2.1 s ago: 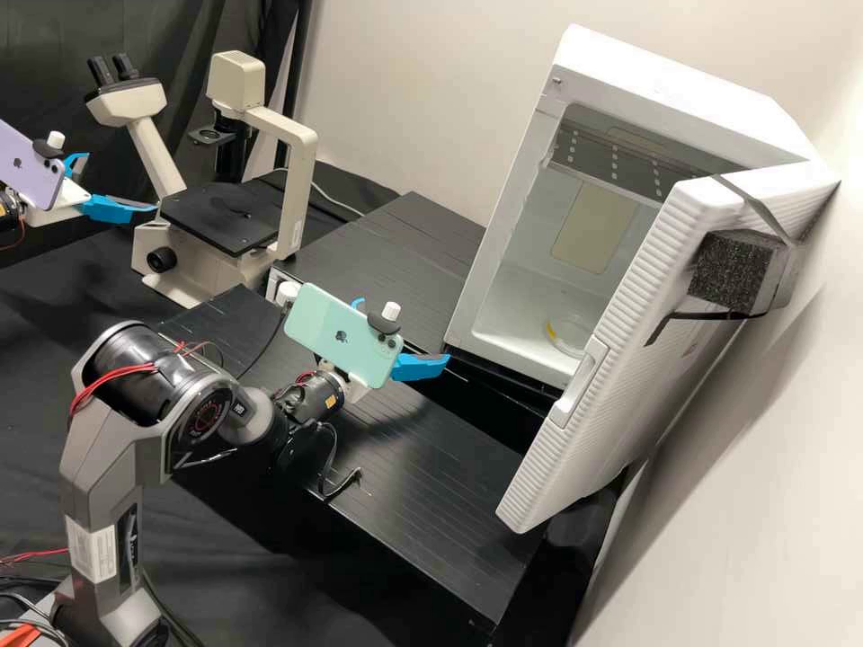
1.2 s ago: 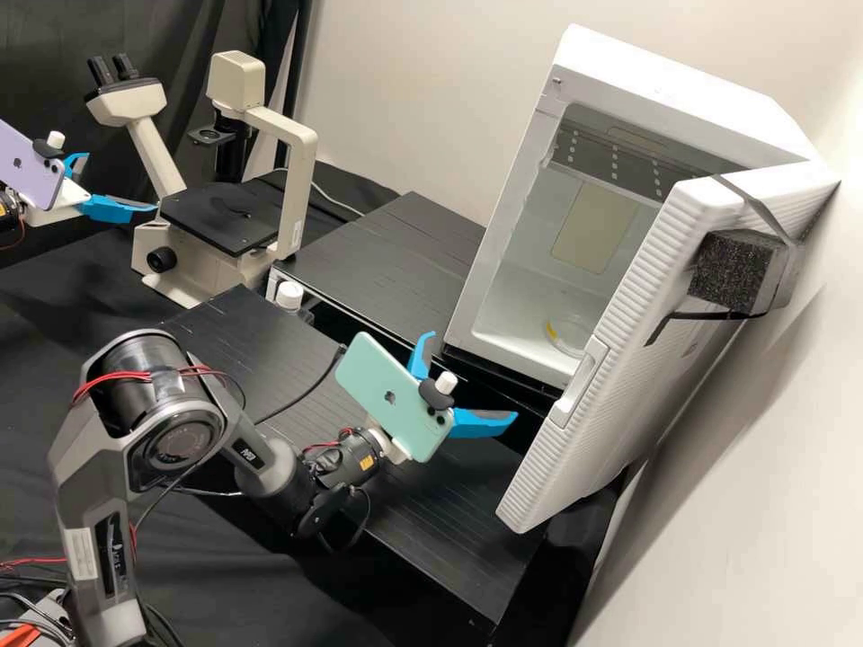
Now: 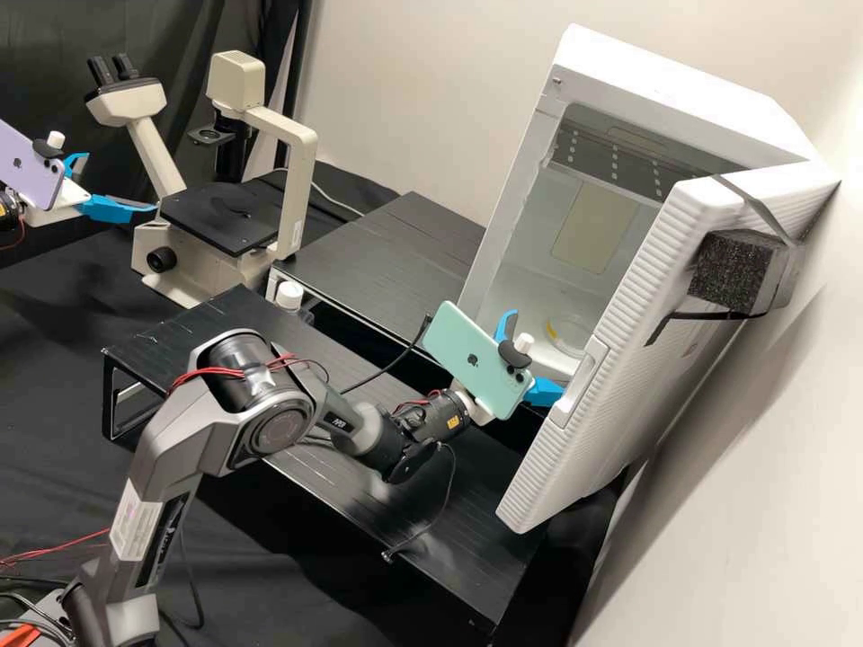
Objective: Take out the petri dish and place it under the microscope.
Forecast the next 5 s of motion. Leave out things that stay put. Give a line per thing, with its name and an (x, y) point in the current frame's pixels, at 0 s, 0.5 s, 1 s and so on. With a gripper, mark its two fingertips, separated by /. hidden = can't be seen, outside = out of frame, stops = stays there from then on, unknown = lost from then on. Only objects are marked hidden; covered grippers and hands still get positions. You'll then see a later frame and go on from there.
robot's right gripper: (595, 391)/(514, 316) (596, 367)/(514, 301) (597, 379)/(520, 313) (606, 374)/(529, 309) (607, 368)/(530, 306) (603, 379)/(525, 316) (606, 372)/(524, 312) (590, 356)/(538, 320) stops

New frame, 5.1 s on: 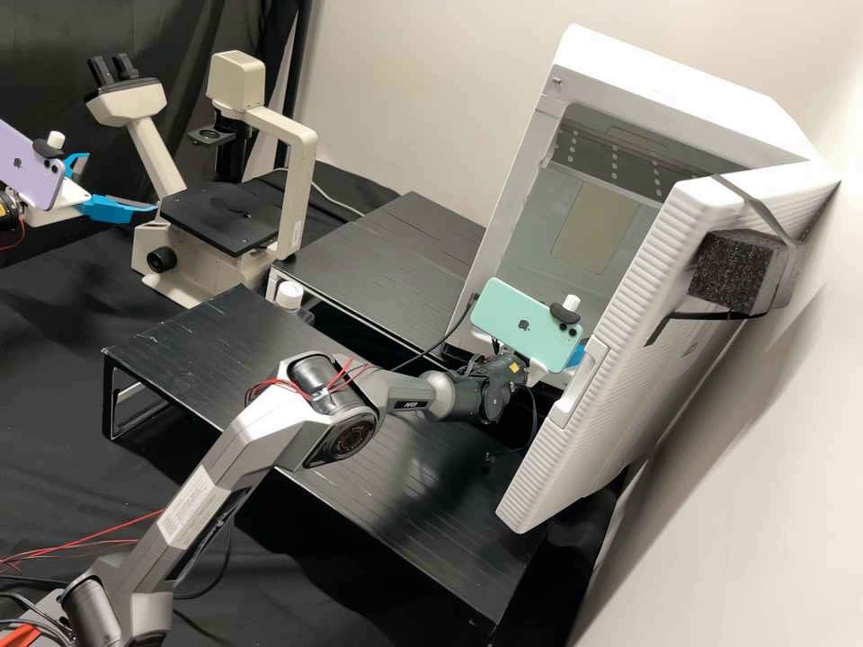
clear petri dish: (570, 336) (567, 337) (563, 337) (560, 338) (476, 326) (327, 248) (243, 212) (215, 200) (219, 202) (231, 208) (235, 203)
robot's right gripper: (590, 353)/(538, 319) (588, 353)/(536, 318) (602, 367)/(551, 325) (593, 360)/(537, 317) (524, 362)/(465, 316) (359, 257)/(286, 237) (276, 213)/(203, 201) (240, 189)/(170, 180) (245, 201)/(182, 192) (255, 209)/(196, 199) (259, 208)/(201, 196)

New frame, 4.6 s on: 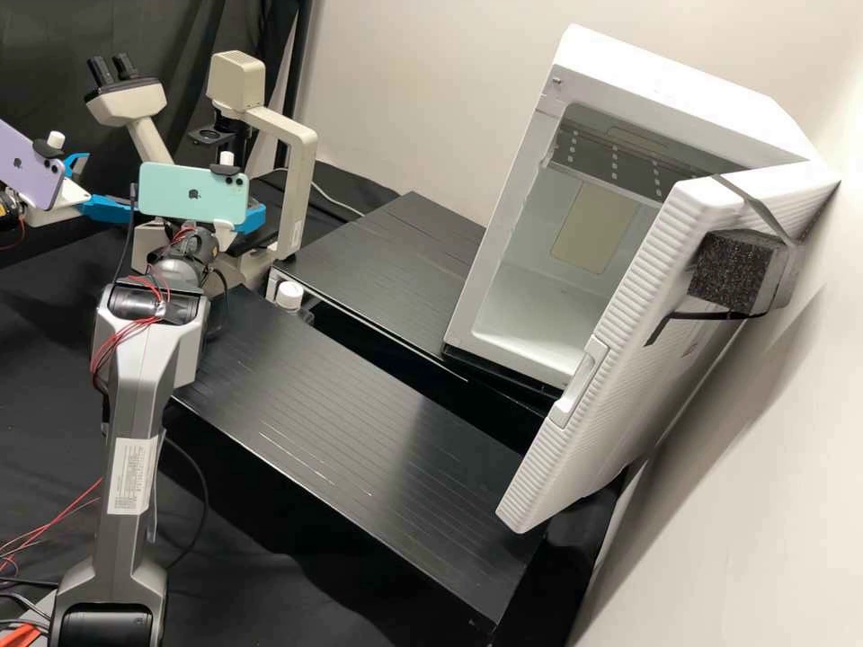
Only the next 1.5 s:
robot's right gripper: (258, 207)/(200, 197) (259, 206)/(201, 194) (271, 222)/(181, 201) (268, 224)/(178, 204)

